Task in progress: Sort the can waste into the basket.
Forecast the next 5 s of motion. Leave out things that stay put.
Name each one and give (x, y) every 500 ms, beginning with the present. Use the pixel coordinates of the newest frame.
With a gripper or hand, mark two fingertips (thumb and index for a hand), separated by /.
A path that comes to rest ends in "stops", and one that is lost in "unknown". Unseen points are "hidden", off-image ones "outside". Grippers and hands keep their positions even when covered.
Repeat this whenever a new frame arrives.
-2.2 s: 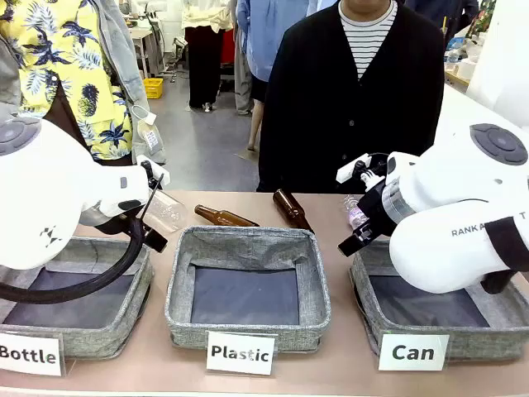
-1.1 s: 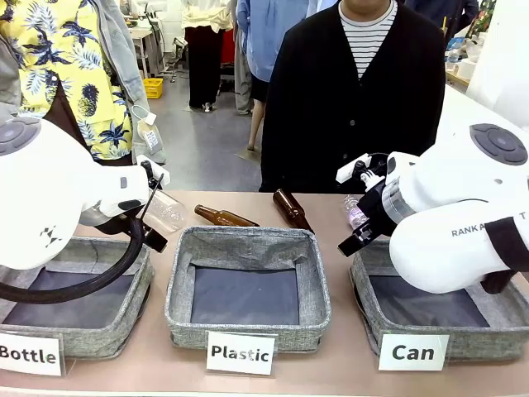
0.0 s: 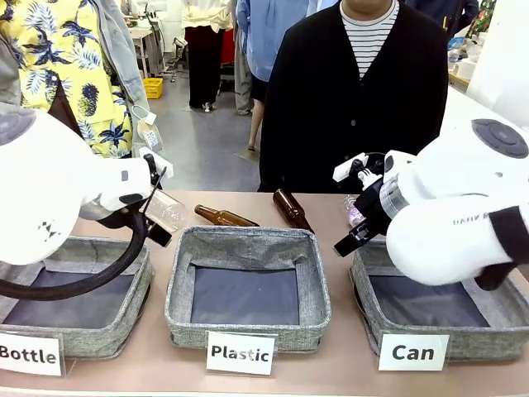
dark brown glass bottle: (293, 212) (293, 212) (293, 212) (293, 212) (293, 212) (293, 212) (295, 210) (264, 157) (191, 169) (133, 231) (99, 271)
human hand: outside outside (309, 161)/(310, 172) (303, 163)/(300, 171) (300, 181)/(293, 189) (303, 210)/(293, 222) (304, 206)/(293, 218) (278, 162)/(259, 174) (209, 175)/(182, 185) (155, 237)/(118, 239) (147, 249)/(113, 250)
robot's left gripper: (168, 242)/(139, 223) (133, 194)/(110, 181) outside outside outside outside outside outside (1, 150)/outside outside outside
robot's right gripper: (363, 230)/(336, 249) (404, 186)/(378, 188) outside outside outside outside stops

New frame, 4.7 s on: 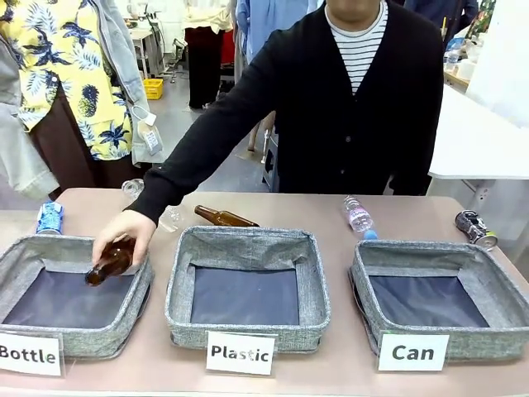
dark brown glass bottle: (112, 260) (90, 278) (67, 296) (73, 295) (84, 294) stops
blue drink can: (50, 219) (50, 219) (50, 219) (50, 219) (50, 219) (50, 219) (50, 219) (48, 207) (40, 177) (17, 175) (0, 198)
human hand: (136, 265)/(95, 264) (155, 238)/(126, 242) (174, 212)/(156, 219) (260, 160)/(255, 167) (291, 172)/(288, 180) outside outside outside outside (289, 158)/(284, 167) (263, 202)/(246, 209)
robot's left gripper: outside outside outside (29, 170)/outside (65, 207)/(23, 214) (67, 223)/(26, 233) (57, 220)/(48, 222) (60, 218)/(44, 222) (53, 179)/(38, 184) (18, 168)/(10, 170) outside

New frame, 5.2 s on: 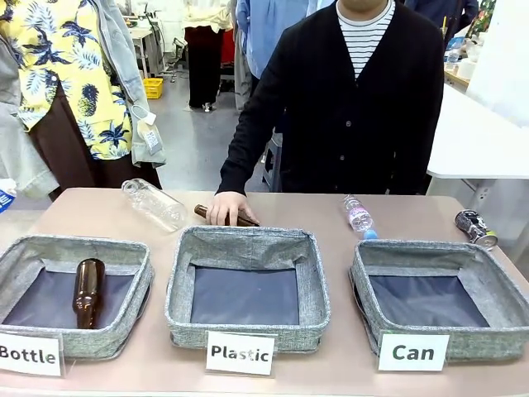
amber glass bottle: (228, 219) (235, 205) (222, 159) (155, 194) (114, 270) (112, 283) stops
blue drink can: (0, 203) (60, 193) (211, 187) (7, 108) hidden hidden hidden hidden (286, 205) (419, 245) (446, 278)
human hand: (255, 220)/(233, 226) (249, 199)/(237, 211) (231, 152)/(223, 165) (173, 189)/(137, 198) (134, 273)/(96, 270) (123, 276)/(96, 279) (209, 185)/(195, 191) (276, 140)/(271, 149) (298, 155)/(296, 163) outside outside
robot's left gripper: outside (54, 200)/(56, 188) (217, 193)/(221, 174) (16, 123)/(17, 109) outside outside outside (51, 158)/(47, 146) (310, 225)/(309, 205) (434, 248)/(432, 230) (455, 280)/(452, 242)

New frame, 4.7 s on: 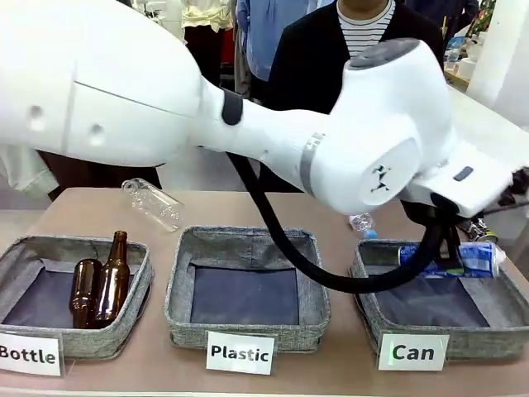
blue drink can: (450, 260) (443, 290) (441, 313) stops
small water bottle with blue cap: (360, 217) (360, 217) (360, 217) (360, 217) (361, 218) (359, 207) (317, 194) (250, 198) (217, 269) (214, 294) (215, 294)
human hand: outside outside (324, 175)/(319, 184) (356, 177)/(354, 192) (378, 219)/(361, 225) (374, 208)/(359, 218) (333, 194)/(318, 198) (271, 196)/(253, 193) (241, 242)/(213, 245) (247, 219)/(222, 222) (288, 140)/(282, 149)
robot's left gripper: (456, 269)/(453, 246) (450, 272)/(448, 238) (443, 260)/(440, 219) (323, 179)/(318, 144) (84, 120)/(66, 101) outside outside outside stops
robot's right gripper: outside outside outside outside (492, 213)/(494, 184) (462, 204)/(481, 161) (470, 203)/(489, 160) (468, 204)/(486, 161) (468, 204)/(486, 161) (480, 210)/(458, 190) outside/(524, 173)

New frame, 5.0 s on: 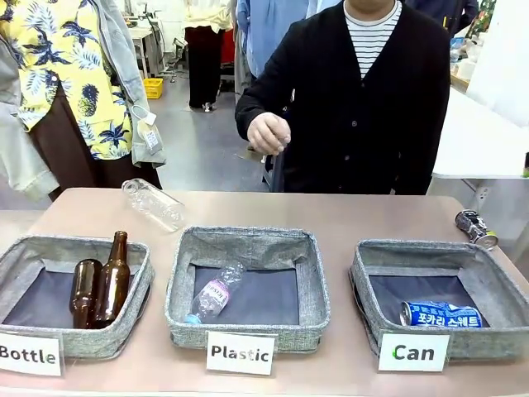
large clear plastic bottle: (155, 204) (155, 204) (155, 204) (155, 204) (155, 204) (155, 204) (155, 204) (155, 206) (153, 208) (158, 204) (186, 179)
human hand: (288, 140)/(282, 149) (296, 172)/(292, 178) outside outside outside (297, 167)/(293, 173) (253, 174)/(240, 179) (193, 200)/(152, 198) (174, 203)/(141, 216) (180, 200)/(146, 208) (204, 165)/(184, 179)
robot's right gripper: outside/(524, 173) outside outside outside/(527, 184) outside/(490, 196) (524, 200)/(480, 201) (512, 196)/(471, 200) (501, 201)/(463, 205) (497, 214)/(460, 217) (488, 224)/(465, 226) (487, 228)/(468, 230)

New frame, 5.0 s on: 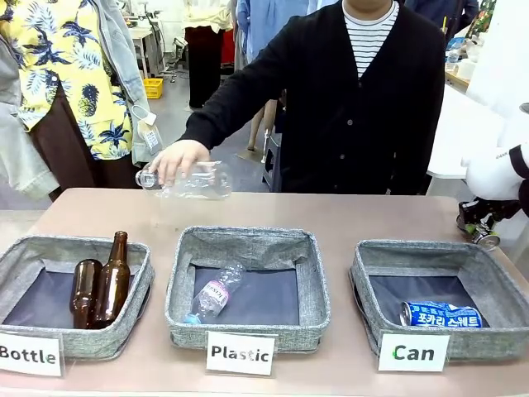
small water bottle with blue cap: (215, 294) (215, 294) (211, 294) (207, 294) stops
large clear plastic bottle: (186, 179) (235, 210) (242, 236) (249, 261) (255, 282) stops
dented black soda can: (478, 231) (479, 231) (484, 222) (489, 213) (488, 215) (481, 247) (471, 261) (445, 276) stops
human hand: (204, 165)/(184, 179) (262, 207)/(250, 213) (276, 198)/(266, 205) (290, 190)/(283, 197) (302, 179)/(297, 186) (297, 177)/(292, 184) (287, 192)/(282, 198) outside outside outside outside
robot's right gripper: (487, 228)/(468, 230) (484, 228)/(471, 229) (498, 216)/(490, 216) outside/(525, 188) (484, 210)/(479, 218) (477, 247)/(487, 258) (477, 231)/(498, 254) (477, 226)/(501, 252) (475, 208)/(481, 221) (474, 189)/(450, 168) (469, 186)/(452, 144)

